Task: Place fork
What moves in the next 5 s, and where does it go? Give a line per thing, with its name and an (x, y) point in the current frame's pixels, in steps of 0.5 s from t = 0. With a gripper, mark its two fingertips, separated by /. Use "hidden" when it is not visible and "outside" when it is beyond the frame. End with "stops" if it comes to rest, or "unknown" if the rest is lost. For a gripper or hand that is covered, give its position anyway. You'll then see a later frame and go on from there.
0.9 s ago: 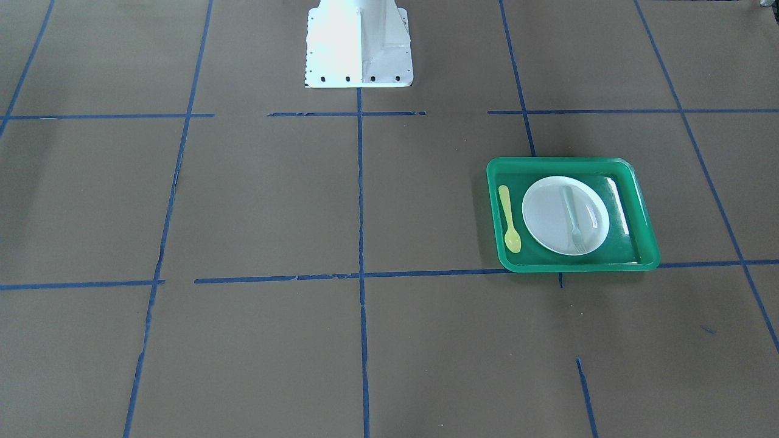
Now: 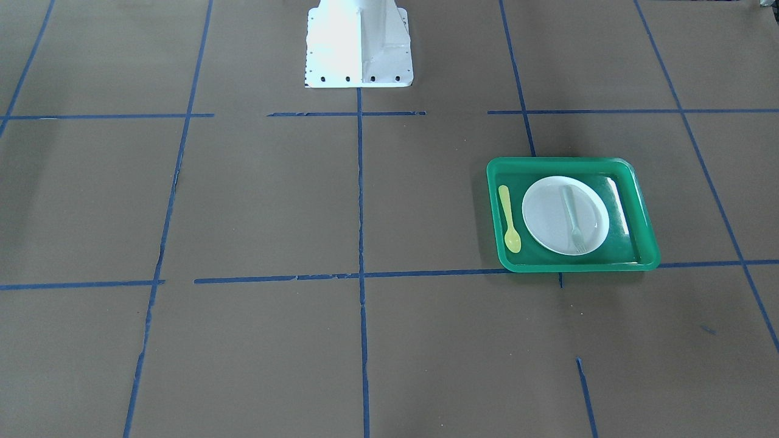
pale translucent plastic fork: (572, 217) (572, 217) (572, 217) (572, 217) (572, 217) (572, 217) (572, 217) (572, 217) (593, 216) (617, 215) (627, 218)
robot's left gripper: outside outside/(771, 179) (703, 201)/(662, 194) (634, 213)/(595, 209) (601, 216)/(564, 214) (588, 214)/(555, 212) (578, 214)/(559, 213) (576, 210)/(569, 210) (618, 201)/(610, 200) (624, 208)/(617, 209) (624, 216)/(617, 217)

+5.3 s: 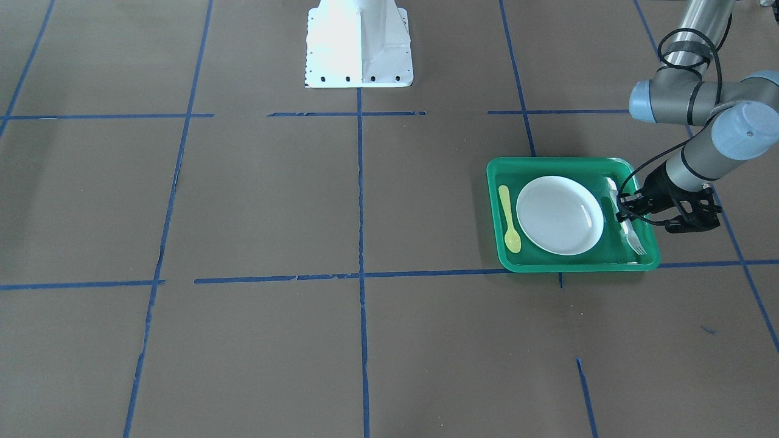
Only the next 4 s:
robot's left gripper: (624, 218)/(617, 218) (635, 215)/(606, 215) (662, 209)/(623, 207) (753, 200)/(708, 195) outside outside stops

